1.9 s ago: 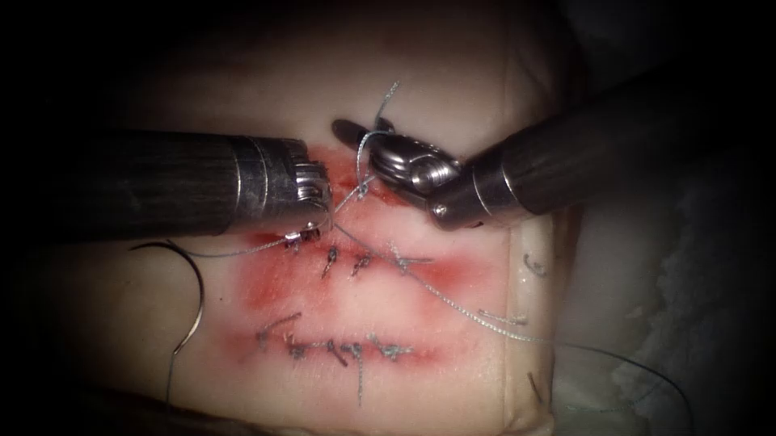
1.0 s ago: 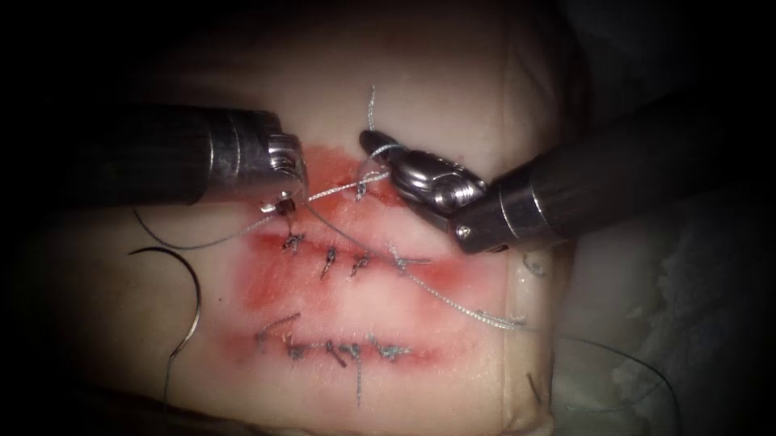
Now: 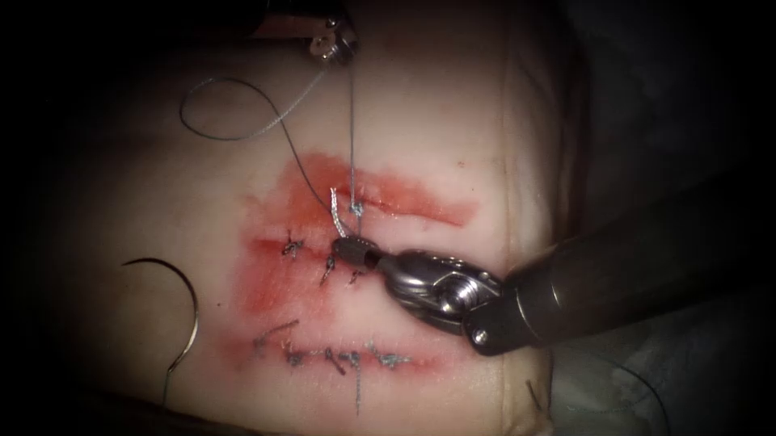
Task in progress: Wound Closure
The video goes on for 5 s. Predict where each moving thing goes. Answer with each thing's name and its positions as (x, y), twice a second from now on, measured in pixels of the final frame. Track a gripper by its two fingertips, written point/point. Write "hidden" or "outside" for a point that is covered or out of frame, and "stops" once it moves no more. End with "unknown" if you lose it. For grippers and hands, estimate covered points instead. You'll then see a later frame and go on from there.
long braided suture thread: (332, 216) (333, 213) (333, 210) (334, 207) (335, 203) (338, 208) (341, 213) (344, 218) (350, 226) (352, 226) (347, 220)
short braided suture tail: (341, 230) (338, 233) (336, 236) (328, 225) (318, 205) (314, 210) (311, 216) (308, 222) (297, 230) stops
left gripper: (327, 64)/(333, 63) (348, 60)/(354, 59) (369, 55)/(375, 55) (374, 45)/(380, 45) (370, 30)/(376, 30) (331, 56)/(337, 55) (292, 81)/(298, 80) (253, 107)/(259, 105) (161, 258)/(167, 257) (154, 255)/(160, 253) outside
right gripper: (333, 247)/(338, 240) (330, 249)/(335, 241) (327, 250)/(332, 243) (320, 270)/(335, 248) (309, 302)/(342, 254) (342, 261)/(374, 217) (375, 220)/(407, 180) (407, 179)/(439, 143) (413, 181)/(442, 145) (412, 184)/(441, 147) (400, 183)/(430, 145)

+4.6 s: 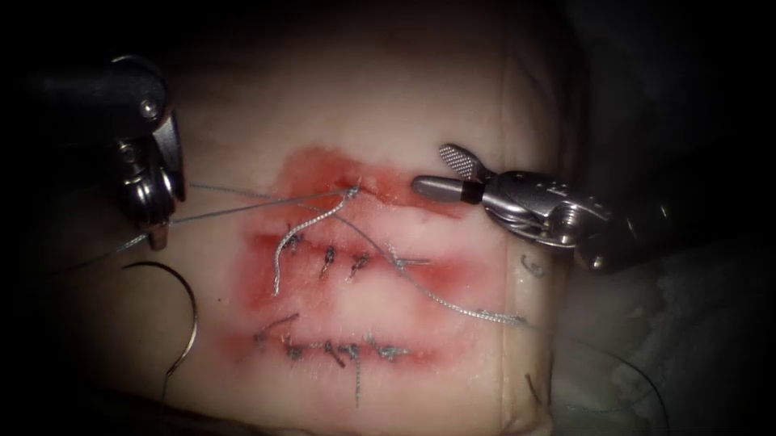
long braided suture thread: (352, 225) (346, 219) (340, 212) (338, 212) (339, 213) (339, 213) (339, 213) (339, 214) (341, 223) (344, 238) (343, 239)
left gripper: (156, 247)/(162, 246) outside outside outside outside outside outside outside outside (158, 207)/(162, 206) (169, 195)/(182, 203)
right gripper: (411, 184)/(440, 148) (397, 183)/(428, 145) (384, 181)/(415, 142) (345, 170)/(378, 130) (311, 170)/(344, 130) (288, 167)/(322, 129) (280, 170)/(312, 131) (281, 163)/(298, 143) (346, 145)/(358, 127) (450, 125)/(473, 90) (469, 139)/(495, 100)

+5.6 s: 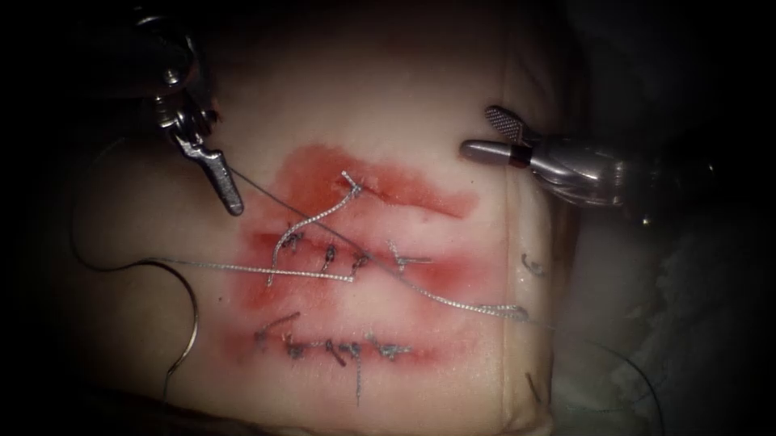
short braided suture tail: (296, 228) (296, 228) (297, 228) (296, 229) (296, 218) (297, 186) (297, 155) (301, 142) (306, 133) (307, 135) (310, 141)
left gripper: (177, 150)/(238, 213) (251, 212)/(292, 241) (244, 251)/(280, 255) (258, 266)/(284, 267) (267, 258)/(281, 258) (265, 211)/(275, 210) (263, 163)/(268, 162) (276, 153)/(283, 151) (286, 144)/(292, 143) (290, 147)/(296, 145) (295, 152)/(301, 151)
right gripper: (460, 149)/(487, 110) (451, 157)/(479, 117) (447, 162)/(475, 121) (447, 162)/(475, 122) (434, 163)/(462, 122) (404, 166)/(433, 121) (373, 168)/(404, 120) (339, 189)/(369, 134) (309, 216)/(331, 161) (299, 202)/(323, 149) (290, 200)/(313, 149)

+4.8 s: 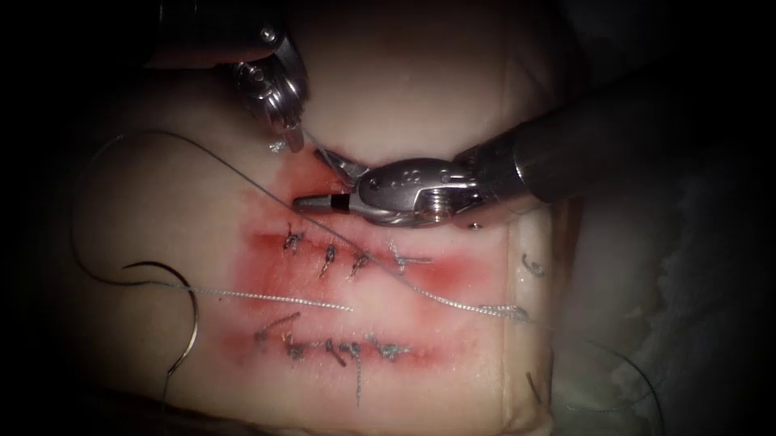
short braided suture tail: (309, 138) (312, 144) (312, 144) (324, 137) (306, 102) (343, 117) (484, 168) (562, 155) (581, 342) (584, 391) (584, 391)
left gripper: (293, 150)/(299, 149) (297, 155)/(303, 154) (299, 158)/(305, 156) (299, 159)/(305, 157) (270, 129)/(276, 128) (309, 145)/(315, 144) (452, 203)/(458, 201) (505, 208)/(546, 246) (492, 224)/(563, 270) (379, 130)/(491, 186) (241, 190)/(305, 224)
right gripper: (292, 203)/(316, 151) (286, 195)/(308, 145) (284, 191)/(298, 158) (283, 190)/(293, 164) (370, 140)/(389, 99) (522, 78)/(545, 37) (593, 48)/(618, 14) (599, 41)/(626, 7) (597, 43)/(624, 8) (572, 65)/(603, 21) (532, 90)/(564, 46)

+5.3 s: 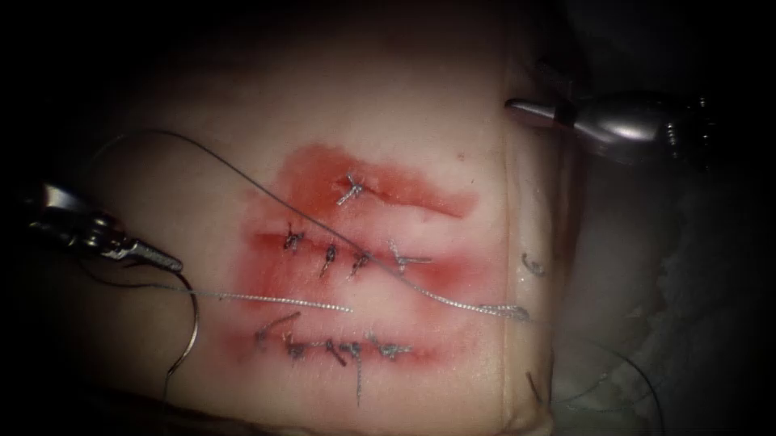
curved suture needle: (188, 297) (188, 297) (188, 297) (188, 297) (189, 298) (192, 299) (211, 268) (217, 193) (276, 208) (294, 213) (311, 217)
long braided suture thread: (344, 240) (344, 240) (344, 240) (343, 240) (342, 240) (342, 240) (344, 234) (359, 291) (424, 247) (428, 246) (431, 245)
left gripper: (158, 254)/(181, 269) (131, 266)/(144, 311) (158, 224)/(155, 281) (148, 223)/(155, 276) (147, 243)/(155, 278) (162, 268)/(159, 274) (167, 258)/(164, 265) (195, 235)/(193, 241) (268, 246)/(266, 253) (287, 249)/(285, 256) (306, 252)/(303, 258)
right gripper: (506, 105)/(538, 63) (497, 111)/(530, 69) (489, 119)/(522, 75) (484, 124)/(517, 79) (482, 127)/(515, 82) (480, 131)/(512, 86) (479, 132)/(510, 87) (469, 115)/(504, 68) (412, 177)/(433, 117) (360, 187)/(386, 127) (311, 196)/(342, 137)

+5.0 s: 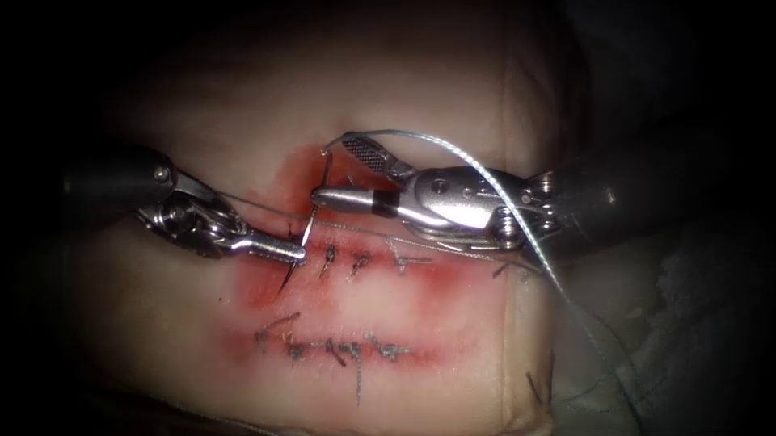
curved suture needle: (310, 217) (331, 204) (383, 175) (434, 145) (449, 137) (436, 146) stops
left gripper: (306, 252)/(303, 258) (304, 257)/(301, 264) (294, 268)/(292, 275) (285, 278)/(282, 287) (241, 271)/(238, 278) (215, 267)/(211, 273) (273, 295)/(270, 301) (280, 285)/(277, 291) (277, 266)/(274, 272) (253, 270)/(250, 276) (223, 282)/(219, 288)
right gripper: (312, 196)/(343, 137) (318, 177)/(347, 123) (371, 132)/(391, 94) (424, 87)/(435, 65) (441, 71)/(448, 57) (429, 79)/(437, 65) stops

